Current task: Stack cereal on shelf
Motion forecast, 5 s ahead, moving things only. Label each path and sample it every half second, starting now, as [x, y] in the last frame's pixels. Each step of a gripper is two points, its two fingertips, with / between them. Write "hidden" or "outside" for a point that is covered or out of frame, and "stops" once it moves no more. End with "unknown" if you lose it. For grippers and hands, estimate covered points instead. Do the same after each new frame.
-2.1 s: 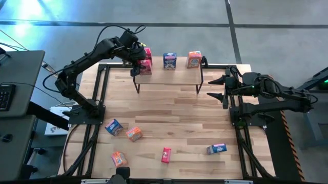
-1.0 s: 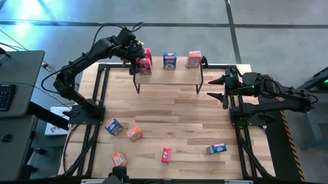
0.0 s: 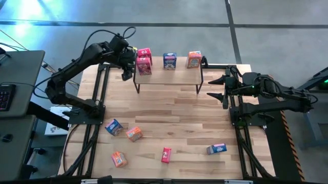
robot's left gripper: [133, 64]/[135, 72] [137, 63]/[139, 71] [136, 63]/[138, 70] [138, 67]/[141, 74] [146, 78]/[148, 86] [153, 90]/[154, 98] [156, 95]/[157, 104] stops
robot's right gripper: [206, 93]/[208, 83] [206, 93]/[208, 83] [206, 93]/[208, 83] [206, 93]/[208, 83] [206, 93]/[208, 83] [206, 93]/[208, 83] [206, 93]/[207, 83] [209, 98]/[209, 88] [215, 114]/[212, 105] [215, 131]/[213, 122] [217, 147]/[216, 137]

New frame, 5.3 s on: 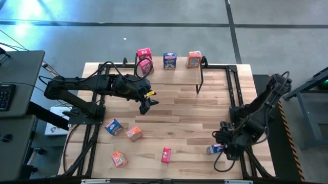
blue cereal box: [217, 149] [217, 149] [217, 149] [217, 149] [205, 126] [194, 104] [182, 82] [173, 62] [168, 60] [170, 69] [170, 69]
robot's right gripper: [219, 150]/[217, 140] [220, 153]/[219, 143] [220, 152]/[219, 145] [219, 151]/[219, 146] [207, 141]/[207, 136] [194, 113]/[195, 108] [188, 85]/[188, 80] [183, 65]/[184, 59] [177, 63]/[177, 58] [175, 71]/[176, 66] [176, 74]/[176, 69]

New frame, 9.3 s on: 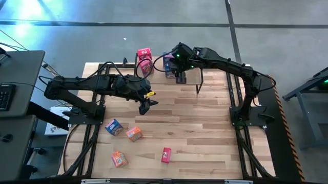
robot's left gripper: [155, 94]/[158, 103] [155, 94]/[158, 103] [155, 94]/[158, 103] [155, 94]/[158, 103] [155, 93]/[157, 101] [149, 90]/[152, 99] [141, 88]/[144, 97] [135, 81]/[138, 90] [132, 81]/[135, 89] stops
robot's right gripper: [173, 72]/[173, 65] [173, 70]/[173, 62] [173, 70]/[173, 62] [173, 69]/[174, 61] [178, 71]/[178, 63] [182, 81]/[182, 73] [182, 84]/[182, 77] [181, 88]/[182, 81] [178, 83]/[180, 77] [174, 79]/[177, 73] [175, 79]/[178, 73]

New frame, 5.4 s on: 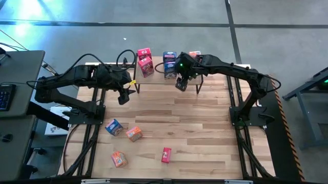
robot's right gripper: [177, 81]/[180, 75] [171, 85]/[173, 78] [168, 85]/[171, 78] [167, 81]/[170, 75] [166, 82]/[169, 76] [168, 81]/[171, 75] [167, 83]/[170, 76] [166, 82]/[169, 76] [164, 82]/[167, 76] stops

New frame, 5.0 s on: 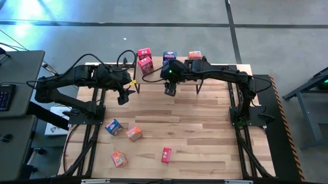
robot's left gripper: [133, 82]/[135, 91] [133, 82]/[135, 91] [133, 82]/[136, 91] [133, 82]/[136, 91] [133, 82]/[136, 91] [133, 82]/[136, 91] [133, 82]/[136, 91] [134, 82]/[136, 91] [138, 83]/[140, 92] [145, 81]/[148, 89] [144, 76]/[148, 83]
robot's right gripper: [164, 83]/[166, 76] [163, 82]/[164, 73] [162, 83]/[162, 75] [164, 86]/[164, 78] [164, 83]/[165, 76] [163, 82]/[164, 75] [163, 81]/[165, 74] [164, 75]/[166, 67] [171, 61]/[174, 53] [174, 58]/[178, 49] [173, 57]/[177, 48]

